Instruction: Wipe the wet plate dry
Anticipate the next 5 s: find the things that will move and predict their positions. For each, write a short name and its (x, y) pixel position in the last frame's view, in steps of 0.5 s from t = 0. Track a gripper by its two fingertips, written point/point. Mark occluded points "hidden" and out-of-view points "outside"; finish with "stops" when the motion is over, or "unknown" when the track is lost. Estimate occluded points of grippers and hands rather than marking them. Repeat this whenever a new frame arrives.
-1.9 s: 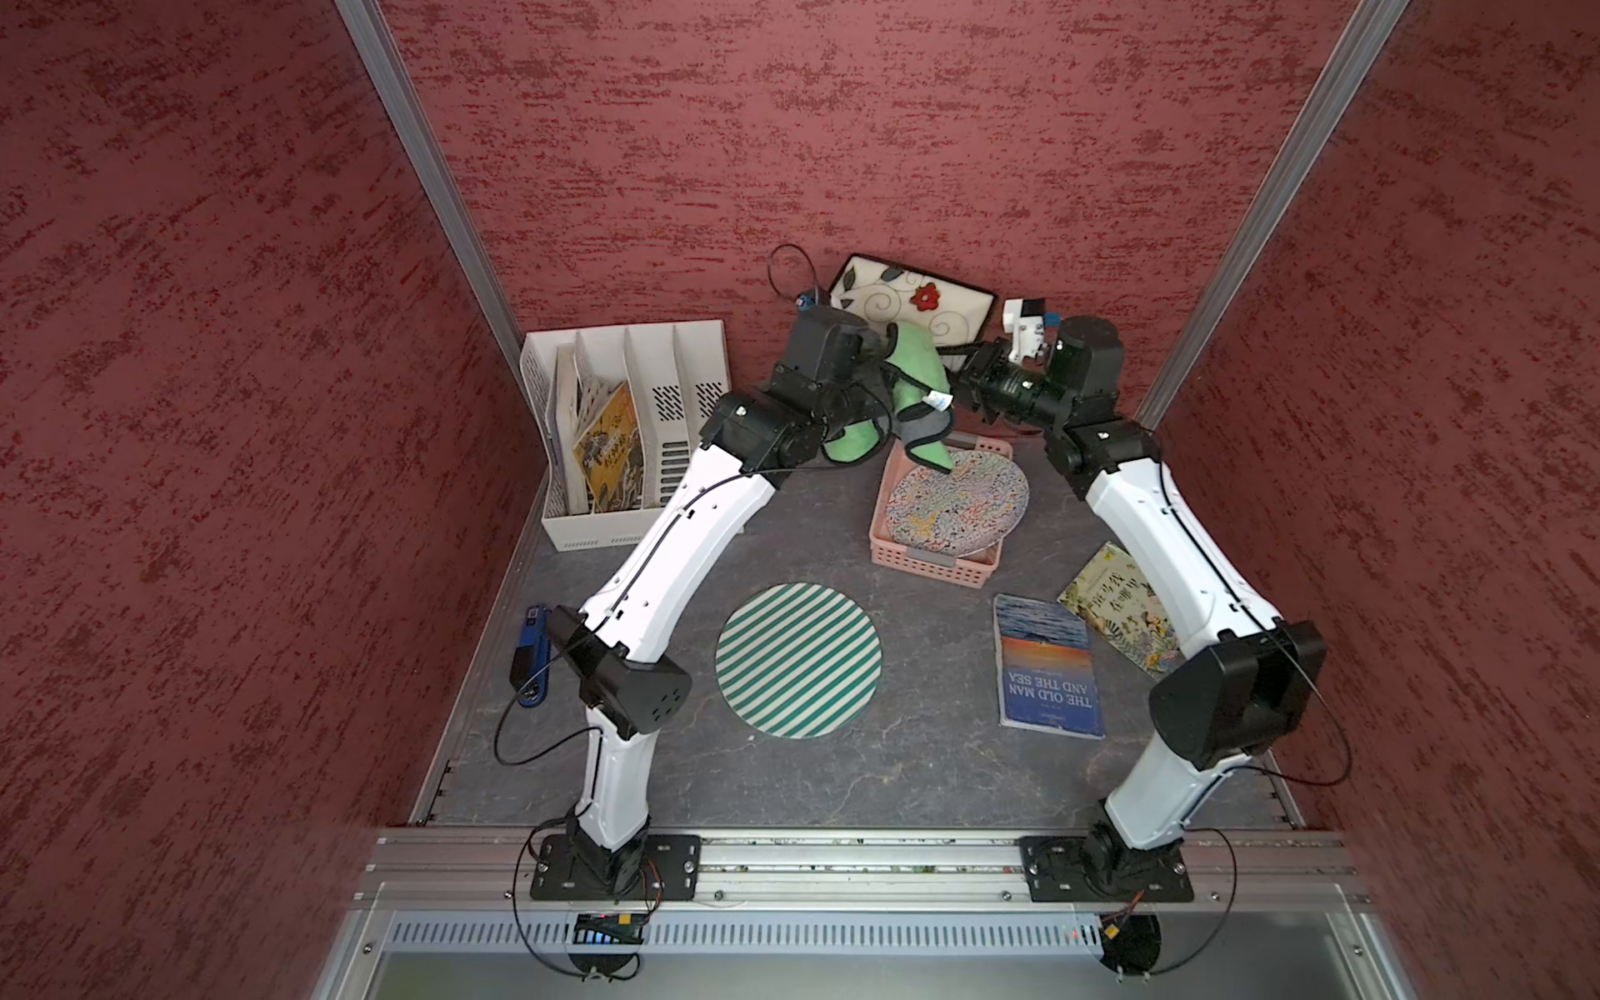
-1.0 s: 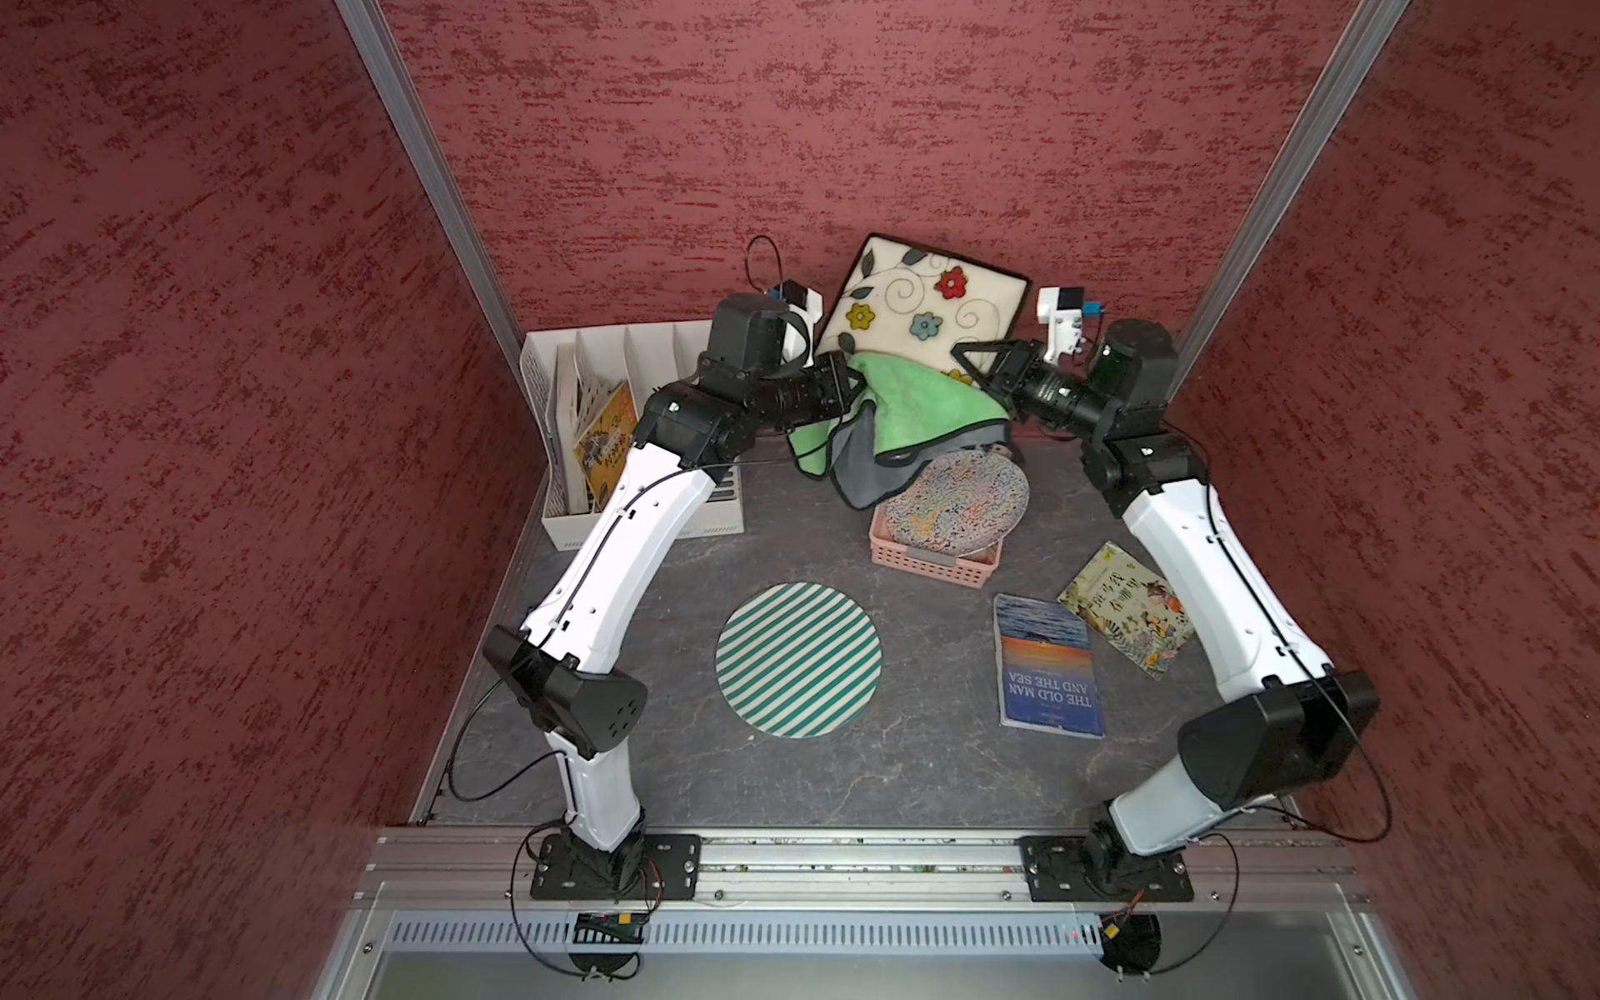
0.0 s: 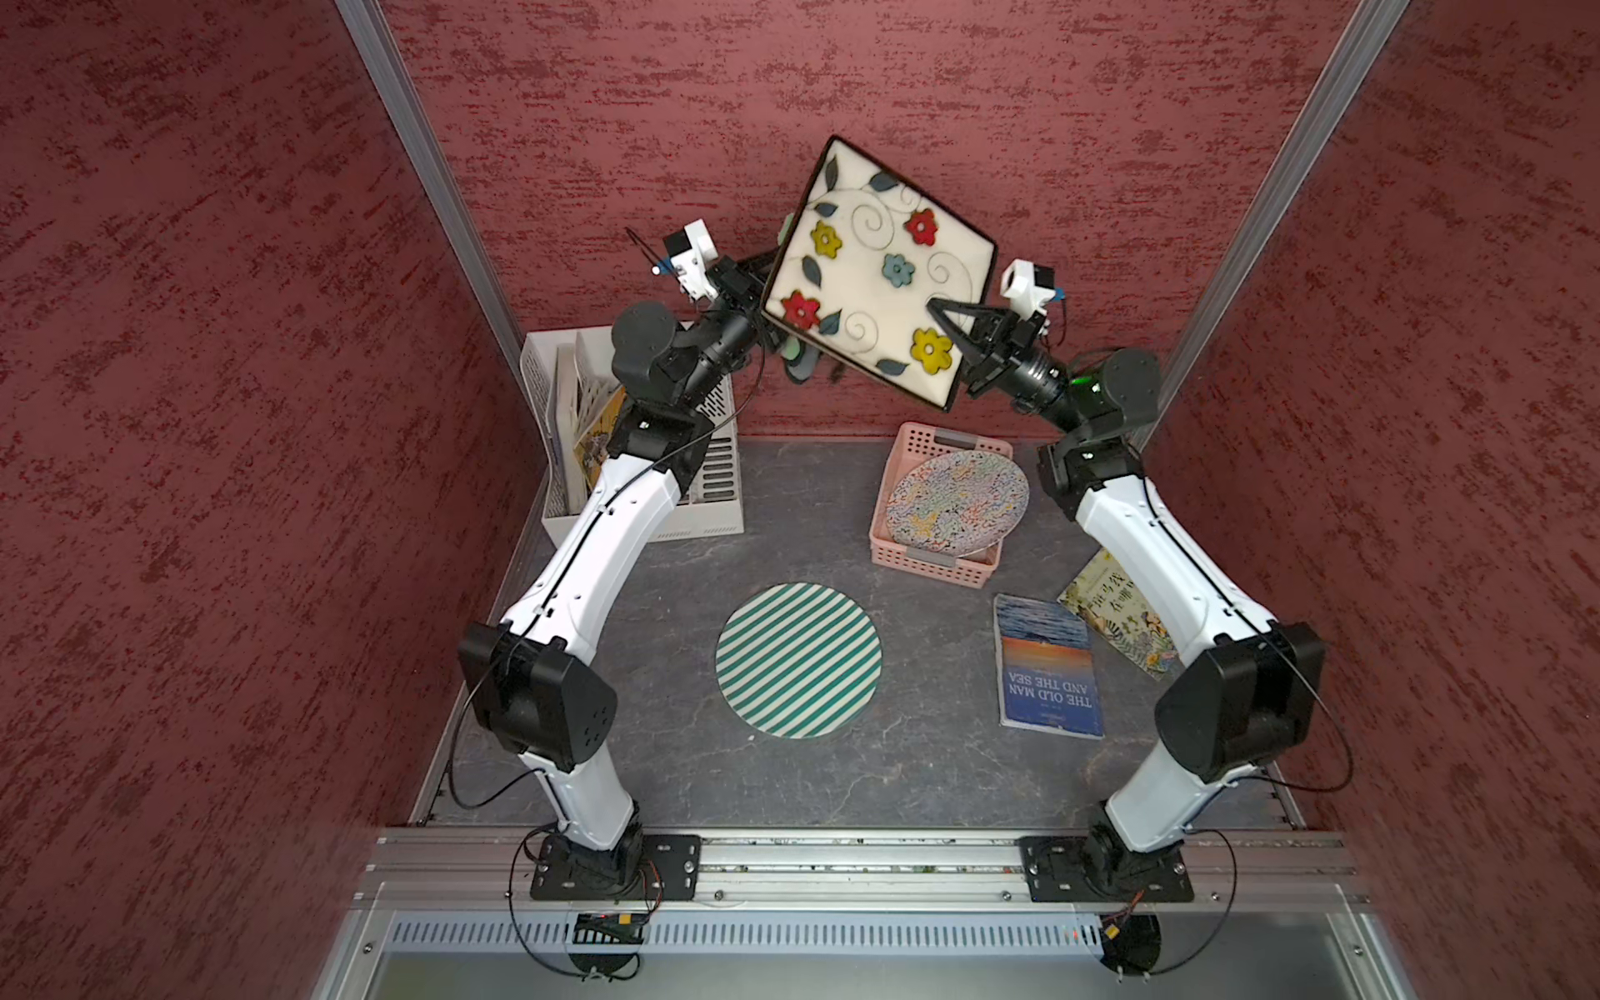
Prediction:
square floral plate: (880, 272) (892, 188) (952, 180) (927, 181) (965, 270) (871, 477) (795, 610) (789, 643) stops
green and grey cloth: (792, 320) hidden (888, 295) hidden (837, 330) (753, 431) (715, 512) (722, 546) (736, 559) (761, 533) (776, 518)
robot's left gripper: (808, 246)/(807, 245) (839, 117)/(838, 115) (928, 214)/(927, 212) (881, 163)/(879, 161) (886, 257)/(886, 255) (711, 352)/(712, 351) (699, 481)/(701, 480) (695, 487)/(697, 486) (717, 526)/(719, 526) (749, 489)/(751, 489) (771, 481)/(772, 481)
robot's right gripper: (940, 298)/(935, 304) (926, 265)/(918, 269) (1034, 194)/(1028, 199) (950, 269)/(943, 274) (1038, 258)/(1033, 264) (908, 492)/(911, 496) (811, 599)/(815, 600) (814, 619)/(820, 619) (828, 595)/(857, 589) (967, 433)/(1001, 447) (1006, 488)/(1032, 505)

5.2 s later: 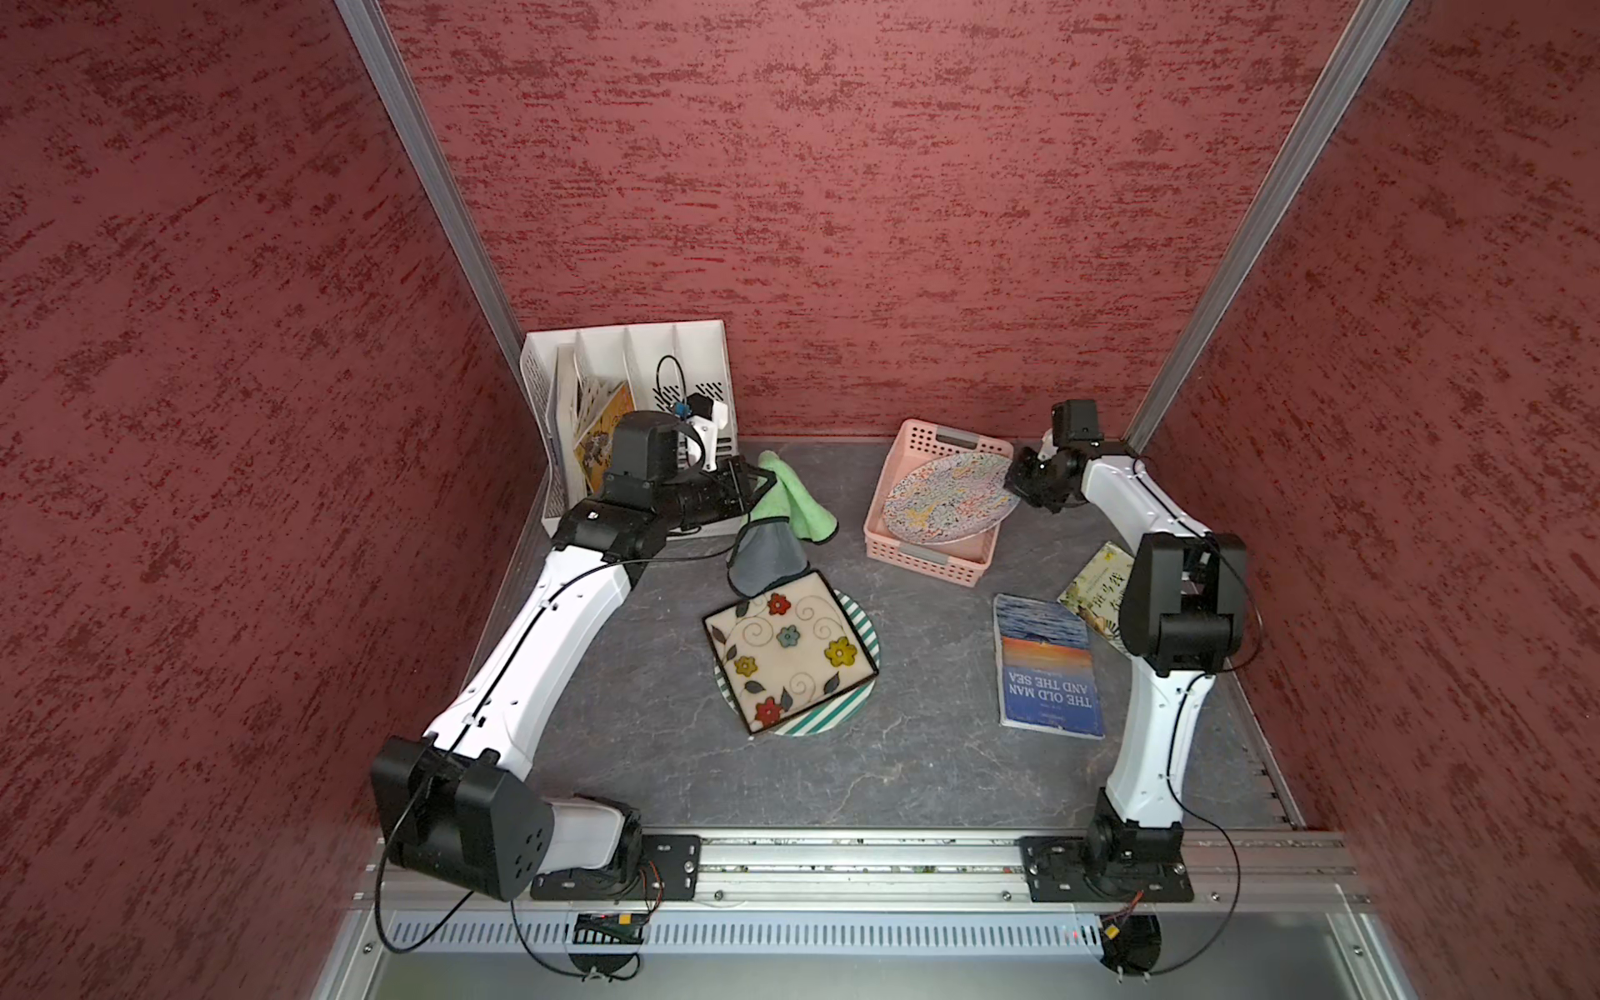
round multicoloured speckled plate: (950, 495) (922, 455) (877, 410) (823, 403) (850, 400) (848, 370) (832, 377) (839, 377) (887, 302) (899, 257) (909, 185)
green and grey cloth: (780, 517) (804, 484) (840, 432) (865, 432) (810, 425) (833, 409) (810, 380) (806, 353) (869, 328) (823, 254) (909, 282)
robot's left gripper: (772, 479)/(773, 478) (772, 481)/(773, 480) (846, 381)/(847, 381) (902, 418)/(904, 418) (828, 409)/(829, 409) (881, 376)/(882, 376) (830, 409)/(831, 409) (873, 369)/(875, 369) (815, 374)/(816, 373) (790, 200)/(789, 199) (899, 169)/(898, 168)
robot's right gripper: (1010, 487)/(1015, 491) (1012, 459)/(1014, 461) (938, 397)/(939, 398) (892, 395)/(893, 397) (912, 391)/(913, 393) (890, 418)/(891, 420) (956, 308)/(956, 310) (894, 394)/(895, 396) (1008, 308)/(1008, 311) (1000, 301)/(997, 303) (983, 245)/(980, 248)

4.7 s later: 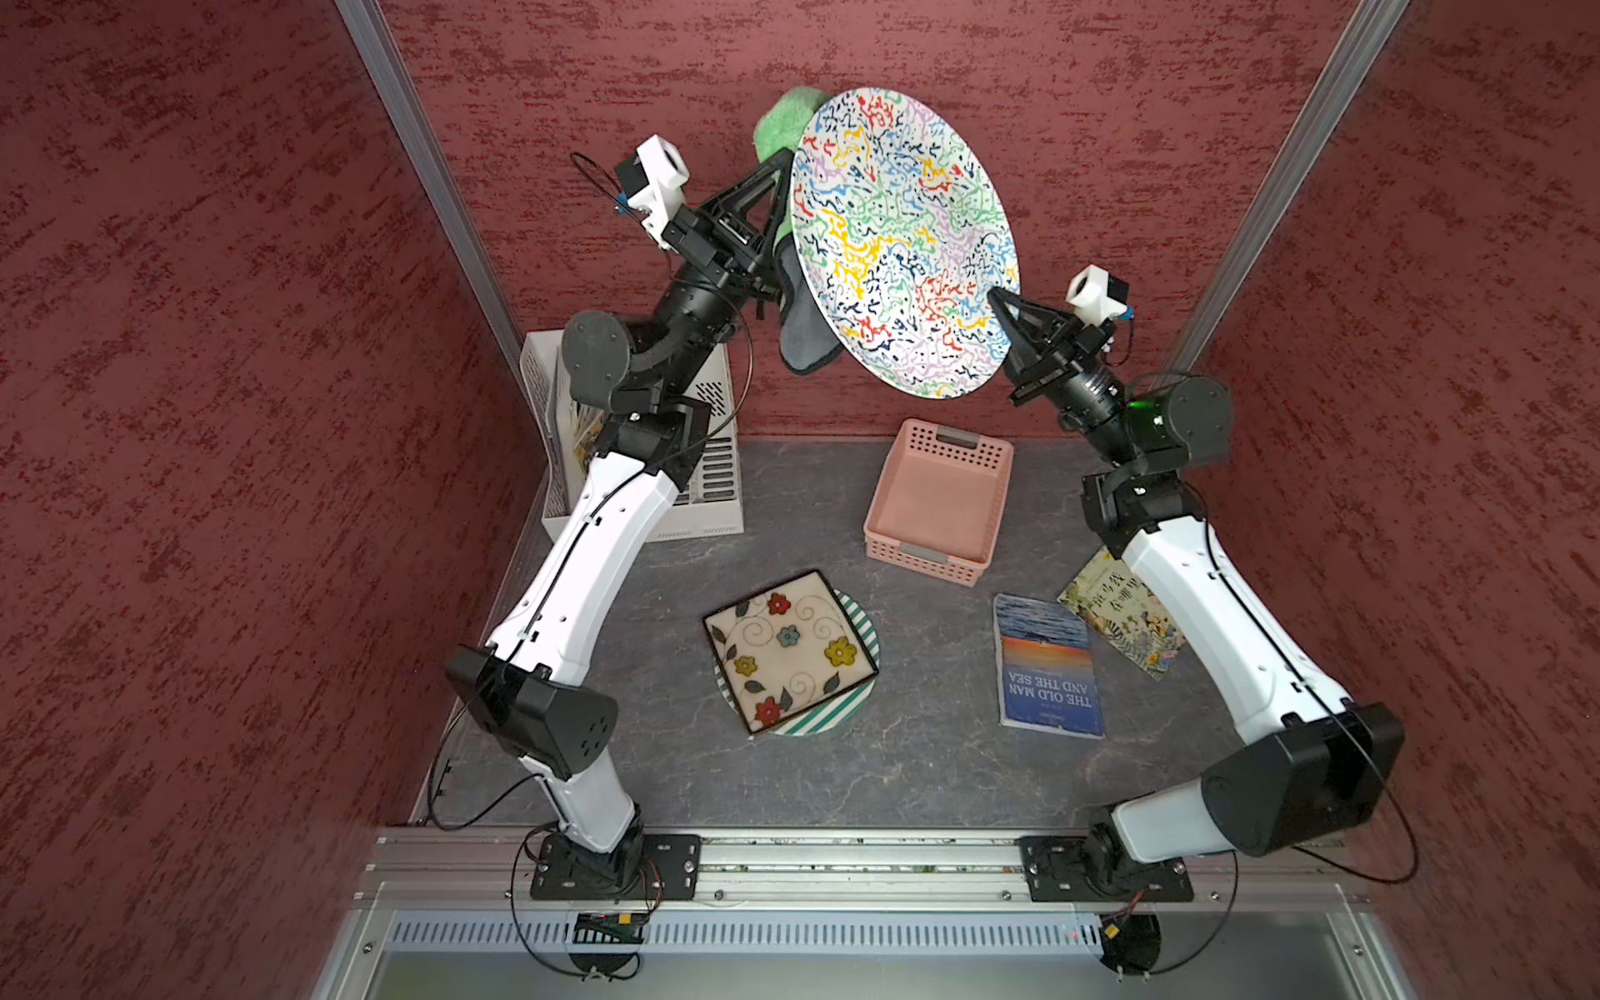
round multicoloured speckled plate: (903, 242) (912, 156) (920, 241) (955, 191) (958, 245) (898, 339) (867, 344) (828, 420) (848, 382) (829, 422) (968, 258)
green and grey cloth: (808, 230) (960, 307) (877, 241) (938, 306) (888, 337) (907, 402) (885, 410) (846, 394) (825, 419) (849, 399) (820, 318)
robot's left gripper: (801, 163)/(800, 162) (962, 215)/(961, 214) (881, 190)/(880, 189) (928, 182)/(927, 181) (891, 268)/(891, 267) (935, 362)/(937, 362) (942, 360)/(945, 360) (809, 339)/(811, 339) (900, 404)/(902, 404) (847, 355)/(849, 355) (809, 273)/(810, 273)
robot's right gripper: (986, 295)/(984, 298) (1011, 205)/(1008, 207) (1033, 281)/(1031, 283) (1035, 242)/(1032, 244) (1069, 274)/(1068, 276) (995, 340)/(996, 342) (955, 336)/(955, 339) (910, 416)/(911, 417) (951, 351)/(952, 353) (878, 430)/(879, 432) (1074, 282)/(1072, 284)

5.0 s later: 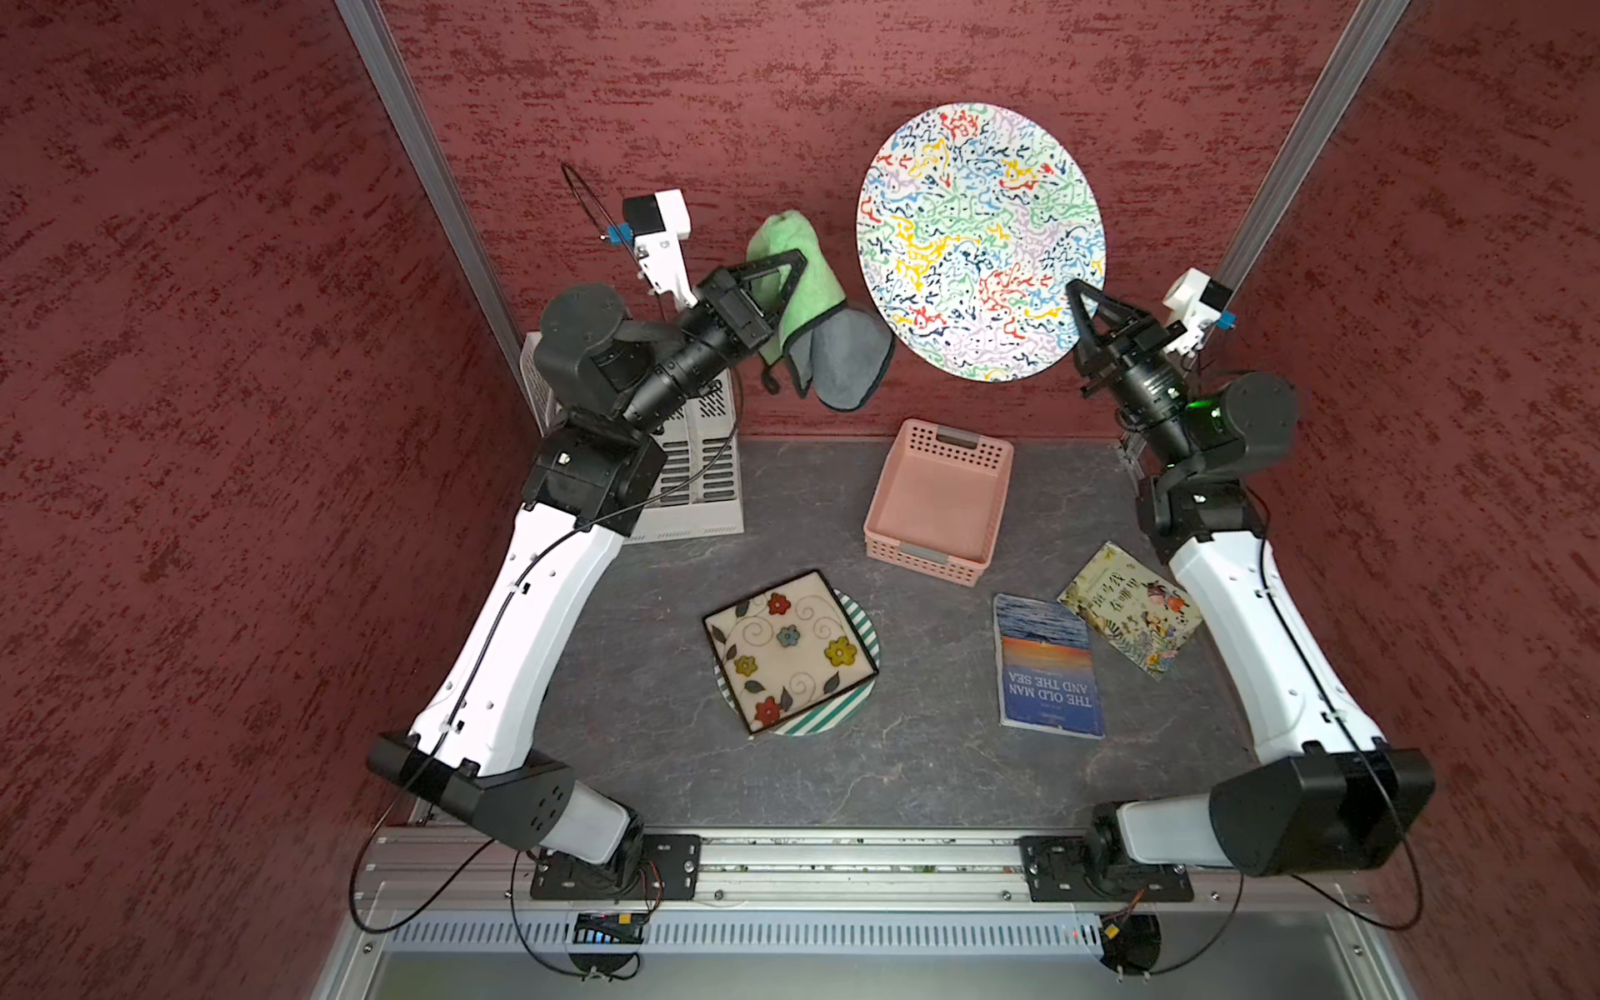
round multicoloured speckled plate: (980, 242) (905, 290) (948, 150) (896, 241) (940, 201) (941, 251) (884, 342) (883, 330) (813, 437) (857, 398) (831, 358)
green and grey cloth: (817, 312) (837, 250) (992, 320) (864, 249) (911, 336) (910, 390) (918, 386) (877, 408) (820, 386) (769, 408) hidden
robot's left gripper: (804, 263)/(805, 262) (841, 190)/(840, 189) (999, 213)/(998, 211) (837, 175)/(836, 173) (946, 228)/(945, 227) (891, 325)/(892, 324) (941, 352)/(943, 352) (940, 366)/(942, 365) (801, 323)/(803, 322) (861, 391)/(862, 390) (754, 307)/(754, 306)
robot's right gripper: (1070, 284)/(1068, 287) (1004, 311)/(1001, 313) (1057, 182)/(1053, 184) (1017, 287)/(1015, 289) (1025, 200)/(1022, 202) (1021, 301)/(1021, 303) (984, 339)/(985, 341) (976, 320)/(977, 323) (885, 420)/(886, 422) (971, 349)/(971, 352) (951, 335)/(950, 338)

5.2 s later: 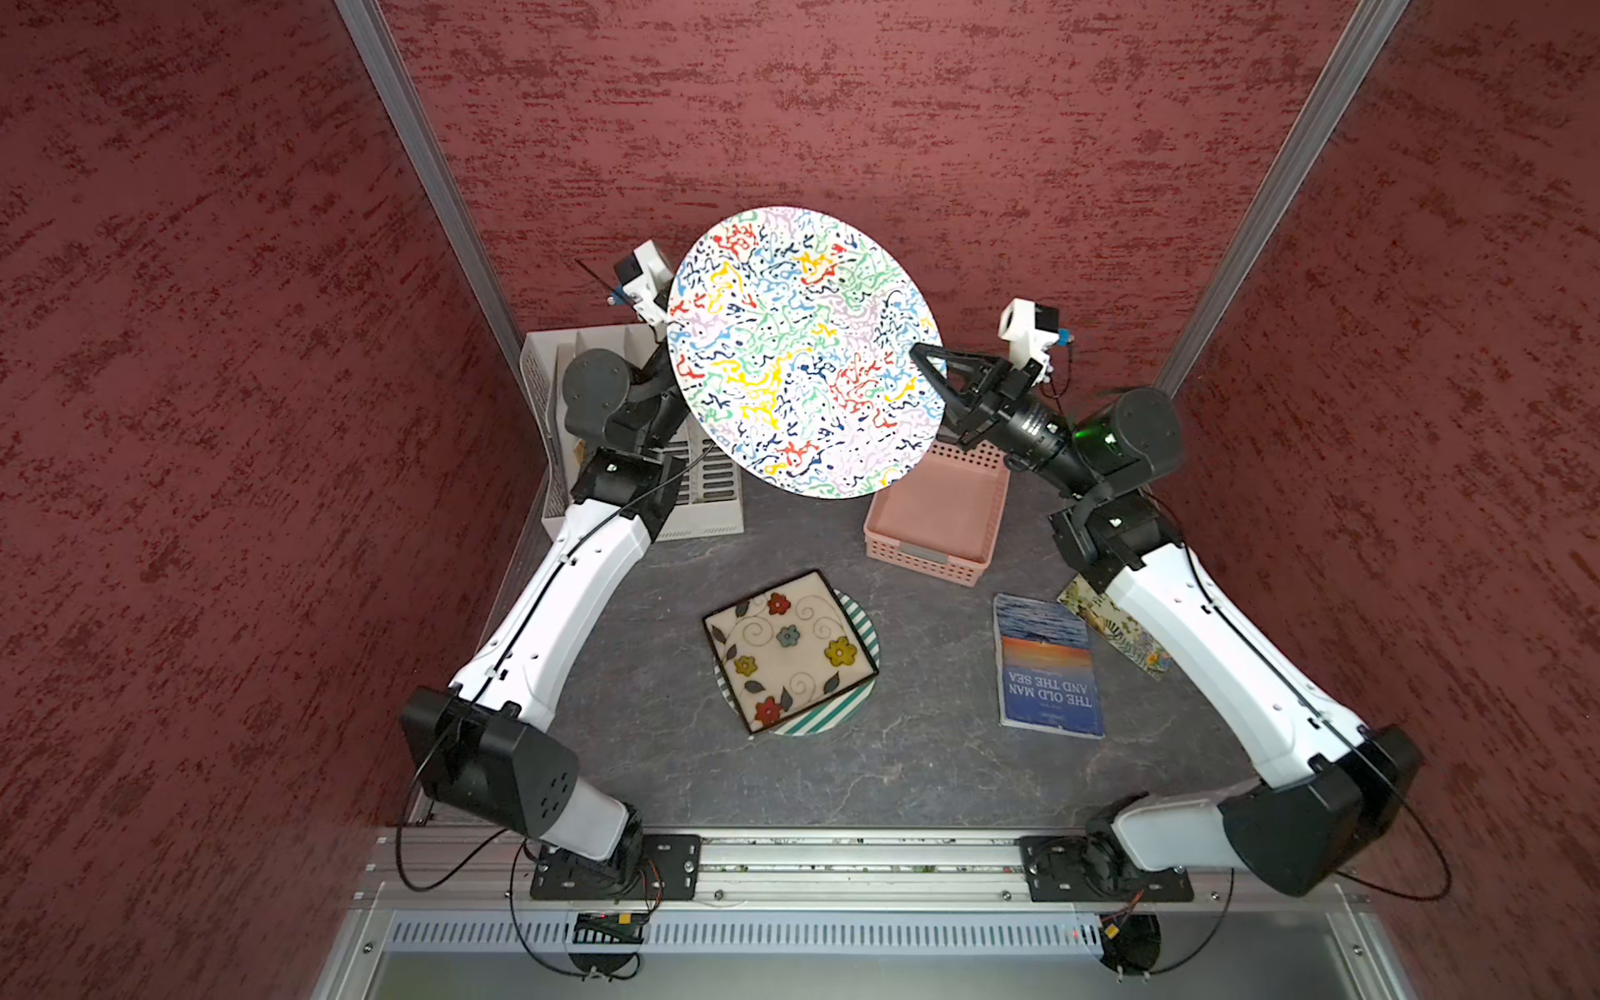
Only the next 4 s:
round multicoloured speckled plate: (805, 352) (928, 315) (829, 583) (795, 650) stops
green and grey cloth: hidden (792, 425) (634, 512) (668, 585) (720, 552) (820, 460) (801, 498) stops
robot's left gripper: (767, 256)/(767, 254) (749, 369)/(748, 368) (671, 495)/(672, 494) (663, 534)/(665, 533) (706, 503)/(708, 502) (789, 420)/(806, 414) (690, 502)/(752, 491) (621, 581)/(680, 570) (628, 569)/(683, 565)
robot's right gripper: (916, 348)/(914, 350) (1020, 327)/(1020, 329) (877, 559)/(878, 560) (845, 605)/(847, 606) (845, 612)/(871, 616) (896, 547)/(943, 554) (1005, 573)/(1066, 589) (1020, 568)/(1080, 574) (1027, 562)/(1086, 569)

